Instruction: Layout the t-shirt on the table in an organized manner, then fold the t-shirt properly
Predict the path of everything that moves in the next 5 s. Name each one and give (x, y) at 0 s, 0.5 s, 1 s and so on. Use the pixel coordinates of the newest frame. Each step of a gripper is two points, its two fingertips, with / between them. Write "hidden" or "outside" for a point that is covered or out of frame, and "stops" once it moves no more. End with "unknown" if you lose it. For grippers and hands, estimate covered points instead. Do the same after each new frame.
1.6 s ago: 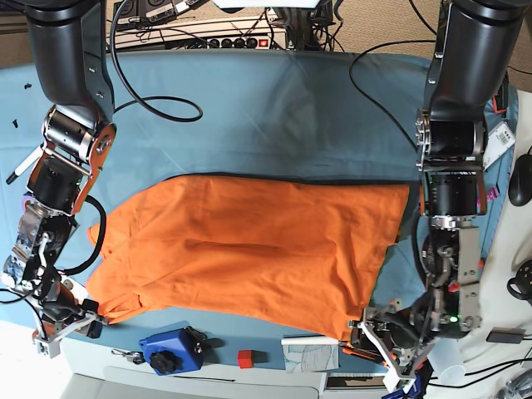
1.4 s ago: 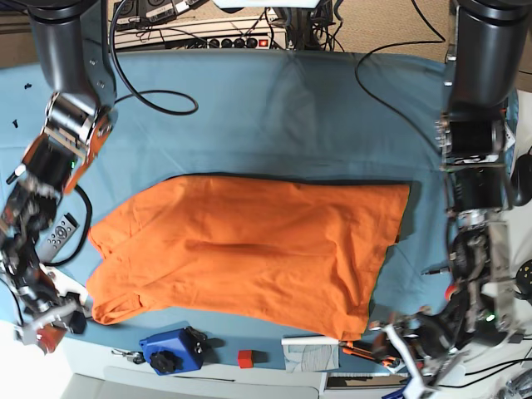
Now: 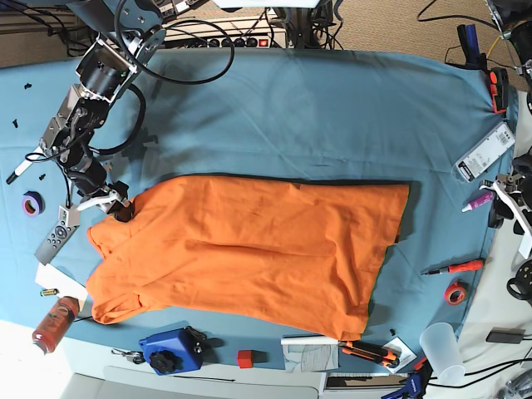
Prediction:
orange t-shirt: (252, 250) (258, 249) (264, 249) (270, 250) (272, 251) (271, 251) (271, 251) (271, 251) (270, 252) (268, 254) (237, 243)
robot's left gripper: (515, 236)/(493, 231) (515, 236)/(493, 231) (510, 238)/(488, 233) (508, 237)/(485, 232) (505, 237)/(482, 233) (497, 235)/(475, 231) (497, 235)/(475, 231) (497, 235)/(475, 231) (497, 235)/(475, 231) (497, 236)/(475, 232) (482, 210)/(460, 205)
robot's right gripper: (135, 211)/(124, 205) (147, 219)/(145, 218) (113, 230)/(111, 230) (131, 249)/(129, 248) (173, 298)/(156, 298) (122, 253)/(104, 251) (126, 211)/(107, 212) (150, 219)/(132, 221) (150, 226)/(149, 226) (119, 221)/(118, 221) (72, 171)/(71, 171)

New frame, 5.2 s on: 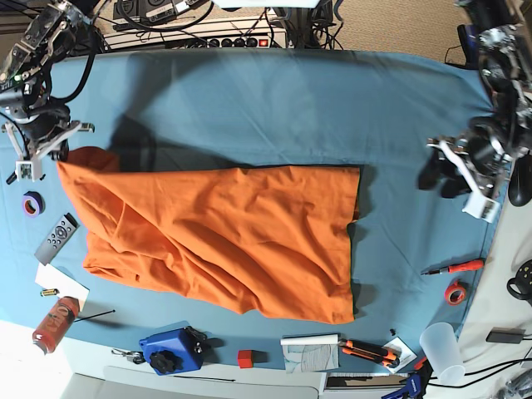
orange t-shirt: (223, 235) (221, 235) (220, 234) (220, 234) (230, 217) (252, 191) (256, 175) (256, 165) stops
robot's left gripper: (445, 199)/(425, 192) (394, 191)/(376, 190) (351, 183)/(333, 183) (344, 183)/(341, 183) (378, 172)/(377, 172) (414, 125)/(412, 125) (426, 105)/(425, 105) (426, 105)/(425, 105) (434, 103)/(416, 101) (452, 144)/(431, 141) (454, 148)/(433, 145)
robot's right gripper: (69, 150)/(68, 150) (70, 142)/(69, 142) (70, 143)/(69, 143) (71, 142)/(70, 142) (92, 121)/(91, 121) (113, 84)/(112, 85) (97, 68)/(96, 68) (117, 55)/(116, 56) (107, 73)/(94, 78) (56, 177)/(42, 178) (102, 236)/(89, 234)

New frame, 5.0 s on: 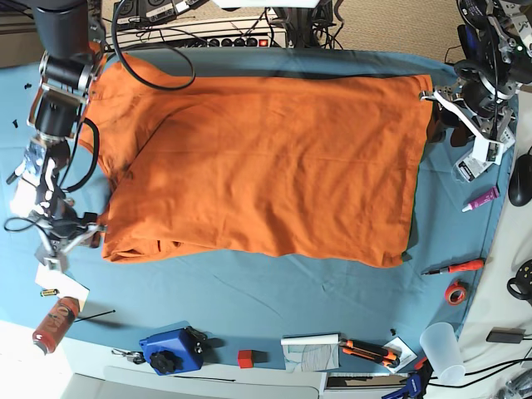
orange t-shirt: (256, 165) (258, 163) (261, 160) (268, 153) (267, 153) (266, 154) (266, 154) (265, 155) (262, 158) (259, 160) (257, 163)
robot's left gripper: (454, 148)/(433, 145) (454, 149)/(433, 146) (454, 151)/(433, 147) (454, 151)/(433, 147) (454, 151)/(433, 148) (456, 155)/(435, 151) (456, 156)/(435, 153) (456, 156)/(435, 153) (456, 156)/(435, 153) (456, 156)/(435, 153) (458, 168)/(437, 164)
robot's right gripper: (102, 236)/(89, 234) (124, 219)/(121, 219) (93, 170)/(91, 170) (108, 129)/(95, 131) (96, 210)/(81, 215) (133, 189)/(119, 195) (118, 184)/(104, 190) (125, 175)/(112, 182) (155, 160)/(155, 160) (107, 246)/(107, 246) (85, 270)/(84, 270)

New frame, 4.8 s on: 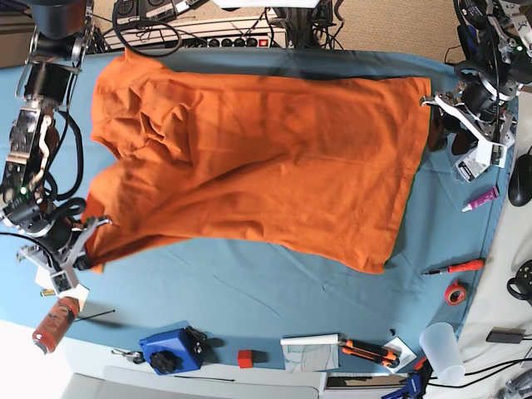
orange t-shirt: (258, 162) (257, 164) (255, 167) (254, 169) (263, 196) (266, 210) stops
robot's left gripper: (456, 156)/(435, 153) (423, 214)/(401, 206) (391, 277)/(372, 273) (394, 264)/(377, 261) (409, 274)/(408, 274) (429, 305)/(424, 305) (436, 302)/(421, 302) (493, 300)/(492, 300) (522, 171)/(521, 171) (516, 139)/(515, 139) (516, 140)/(515, 139)
robot's right gripper: (91, 260)/(90, 260) (116, 297)/(115, 297) (128, 287)/(128, 287) (128, 284)/(128, 284) (122, 305)/(122, 305) (119, 318)/(118, 318) (107, 332)/(92, 332) (65, 296)/(50, 294) (90, 163)/(78, 164) (123, 100)/(113, 99) (170, 119)/(162, 118)

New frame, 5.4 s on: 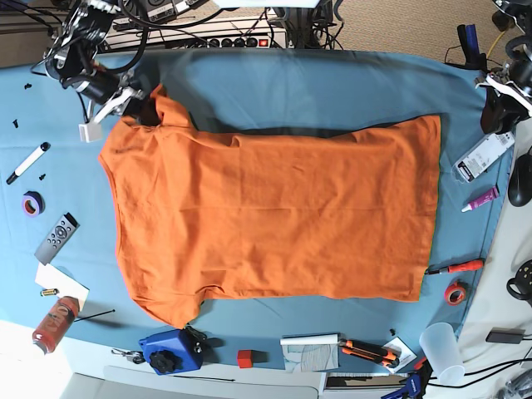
orange t-shirt: (266, 213) (266, 211) (266, 211) (266, 211) (266, 210) (267, 198) (267, 183) (268, 186) (265, 197) (263, 201) (262, 202)
robot's left gripper: (500, 135)/(490, 135) (491, 121)/(482, 120) (466, 137)/(445, 137) (440, 133)/(424, 136) (425, 126)/(424, 126) (437, 104)/(435, 105) (443, 101)/(442, 101) (445, 149)/(443, 149) (450, 177)/(448, 177) (424, 192)/(422, 192) (435, 205)/(419, 205)
robot's right gripper: (163, 112)/(163, 112) (128, 115)/(127, 116) (128, 117)/(127, 117) (128, 117)/(127, 117) (128, 121)/(127, 121) (98, 103)/(98, 103) (110, 92)/(109, 92) (105, 149)/(104, 149) (110, 188)/(110, 188) (110, 201)/(109, 201) (118, 209)/(107, 208)

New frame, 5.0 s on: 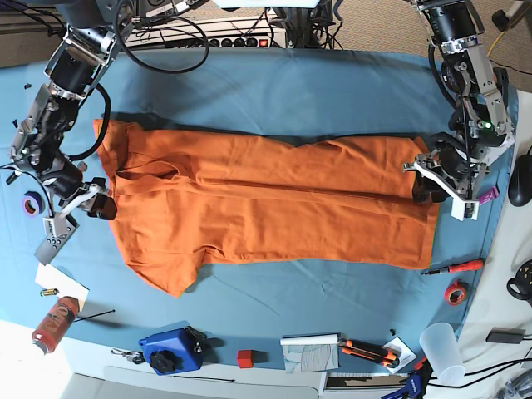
orange t-shirt: (262, 202) (262, 202) (262, 202) (263, 202) (263, 202) (262, 201) (258, 195) (252, 183) (246, 163) (244, 154) (244, 151)
robot's left gripper: (435, 205)/(419, 205) (507, 180)/(491, 184) (509, 153)/(494, 156) (501, 155)/(486, 157) (434, 155)/(414, 154) (431, 165)/(415, 168) (432, 157)/(430, 157) (424, 136)/(423, 137) (424, 113)/(423, 113) (428, 107)/(415, 108) (443, 109)/(422, 106)
robot's right gripper: (118, 209)/(107, 208) (62, 196)/(53, 194) (98, 142)/(88, 139) (133, 146)/(122, 144) (133, 145)/(123, 143) (130, 140)/(128, 140) (99, 139)/(97, 139) (98, 126)/(96, 125) (72, 108)/(71, 108) (75, 115)/(70, 113) (26, 141)/(20, 139)

